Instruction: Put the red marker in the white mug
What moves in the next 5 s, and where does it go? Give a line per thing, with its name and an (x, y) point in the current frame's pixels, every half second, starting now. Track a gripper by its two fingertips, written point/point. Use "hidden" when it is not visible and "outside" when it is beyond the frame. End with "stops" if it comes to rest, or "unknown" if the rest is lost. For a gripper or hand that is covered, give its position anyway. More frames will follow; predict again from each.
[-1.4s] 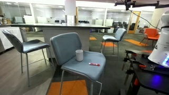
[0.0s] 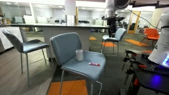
red marker: (94, 64) (94, 64) (94, 64) (94, 64) (94, 64) (94, 64) (94, 64) (92, 61) (91, 55) (89, 50) (87, 48)
gripper: (110, 38)/(113, 38) (101, 49)/(104, 51) (95, 56)/(97, 58) (96, 61)/(97, 64) (97, 62)/(97, 65) (97, 64)/(98, 66) (97, 65)/(97, 65) (95, 61)/(95, 62) (94, 54)/(95, 55) (92, 49)/(92, 50) (89, 46)/(90, 47)

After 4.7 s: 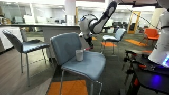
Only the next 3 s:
red marker: (88, 49) (86, 47) (84, 46) (82, 47) (81, 49) (80, 52) (79, 55)
gripper: (91, 48)/(92, 49) (88, 46)/(89, 46) (86, 45)/(87, 46) (85, 46)/(86, 47) (83, 47)/(84, 48) (81, 44)/(84, 48) (83, 42)/(85, 45)

